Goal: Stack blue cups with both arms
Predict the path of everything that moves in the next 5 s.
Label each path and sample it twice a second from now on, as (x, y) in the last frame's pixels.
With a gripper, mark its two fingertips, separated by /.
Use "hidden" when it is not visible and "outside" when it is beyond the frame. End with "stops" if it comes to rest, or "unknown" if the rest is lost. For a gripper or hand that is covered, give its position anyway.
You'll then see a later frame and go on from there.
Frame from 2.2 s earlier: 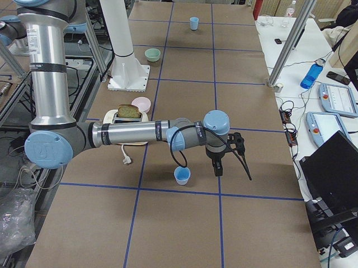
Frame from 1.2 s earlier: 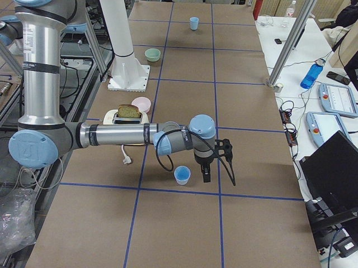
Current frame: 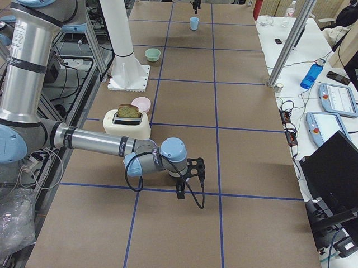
light blue cup: (194, 23) (194, 23) (194, 23) (194, 23) (194, 23) (194, 23) (195, 24) (197, 23) (200, 22) (202, 22) (203, 25)
robot's left gripper: (199, 10)/(196, 14) (198, 13)/(195, 17) (199, 15)/(195, 19) (199, 16)/(195, 20) (198, 19)/(196, 21) (197, 21)/(196, 22) (197, 22)/(197, 22) (199, 21)/(198, 21) (201, 19)/(201, 19) (203, 20)/(203, 20) (204, 23)/(204, 23)
robot's right gripper: (181, 176)/(182, 195) (181, 176)/(182, 195) (179, 176)/(181, 194) (179, 175)/(180, 193) (179, 175)/(180, 193) (180, 174)/(181, 193) (180, 174)/(181, 192) (181, 172)/(182, 190) (183, 175)/(184, 193) (183, 176)/(185, 194) (185, 182)/(185, 187)

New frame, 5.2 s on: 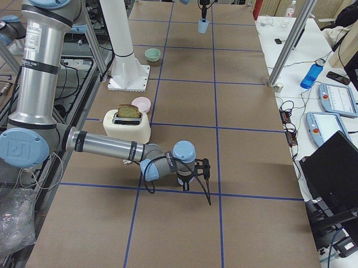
light blue cup: (185, 176) (198, 161) (211, 146) (217, 137) (222, 129) (227, 122) (228, 115) (227, 109) (227, 103) (220, 90) (211, 76)
light blue cup: (203, 26) (196, 42) (189, 59) (188, 65) (187, 69) (187, 73) stops
robot's left gripper: (204, 26)/(204, 26) (201, 38)/(201, 38) (190, 57)/(190, 57) (185, 67)/(185, 67) (185, 71)/(185, 71) (187, 71)/(187, 71) (187, 70)/(187, 71) (187, 69)/(187, 71) (191, 57)/(191, 63) (206, 33)/(205, 37) (215, 14)/(214, 17)
robot's right gripper: (187, 182)/(187, 182) (195, 171)/(195, 171) (212, 151)/(212, 152) (226, 132)/(226, 133) (230, 125)/(230, 126) (231, 124)/(231, 125) (231, 124)/(231, 125) (231, 123)/(231, 124) (228, 110)/(228, 111) (219, 88)/(219, 88) (207, 76)/(207, 76)

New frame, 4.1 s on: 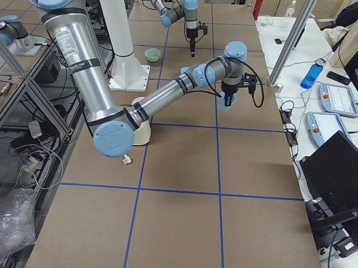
light blue cup: (227, 102) (218, 87) (208, 73) (197, 65) (192, 62) (190, 62) (188, 63) (186, 65) stops
robot's left gripper: (194, 52)/(193, 57) (210, 27)/(208, 30) (216, 11)/(214, 14) (216, 3)/(214, 6) outside/(214, 1) stops
robot's right gripper: (226, 104)/(226, 105) (217, 84)/(217, 85) (204, 74)/(204, 74) (195, 67)/(195, 68) (190, 64)/(190, 65) (188, 63)/(188, 64) (186, 64)/(186, 65) stops

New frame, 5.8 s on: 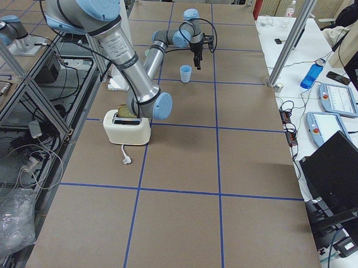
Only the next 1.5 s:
robot's right gripper: (203, 62)/(201, 71) (217, 77)/(218, 88) (223, 109)/(227, 123) (218, 140)/(222, 158)

